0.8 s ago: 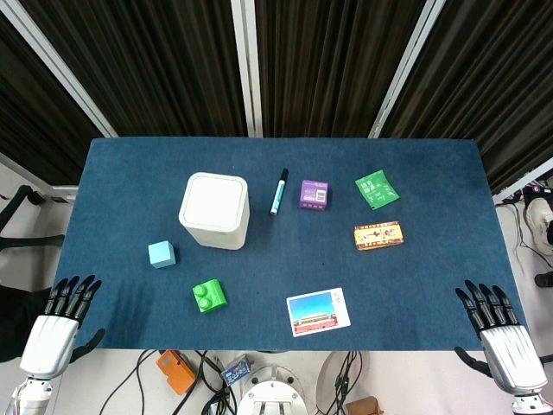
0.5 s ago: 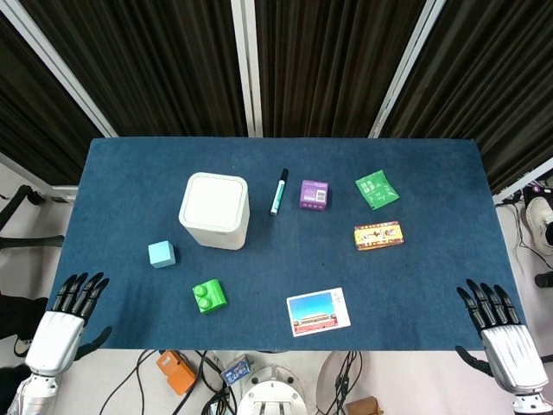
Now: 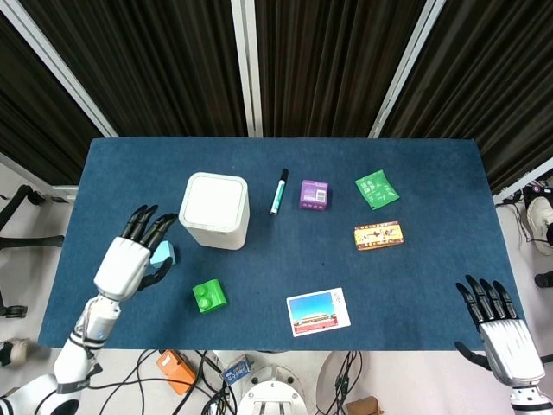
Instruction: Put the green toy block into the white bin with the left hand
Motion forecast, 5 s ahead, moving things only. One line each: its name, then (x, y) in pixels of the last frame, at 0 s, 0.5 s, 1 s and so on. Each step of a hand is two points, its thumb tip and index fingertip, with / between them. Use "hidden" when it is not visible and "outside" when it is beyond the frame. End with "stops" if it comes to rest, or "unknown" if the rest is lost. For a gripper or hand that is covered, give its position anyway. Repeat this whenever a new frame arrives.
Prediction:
green toy block: (209, 296) (209, 296) (209, 296) (209, 296) (209, 296) (209, 296) (209, 293) (207, 278) (209, 241) (216, 212) (220, 224)
left robot hand: (170, 259)/(175, 216) (204, 251)/(215, 209) (210, 252)/(221, 211) (210, 266)/(221, 223) (193, 323)/(204, 267) (199, 325)/(205, 272) (207, 314)/(208, 273) (209, 298)/(206, 265) (211, 262)/(206, 231) (222, 229)/(210, 187) (230, 238)/(211, 178)

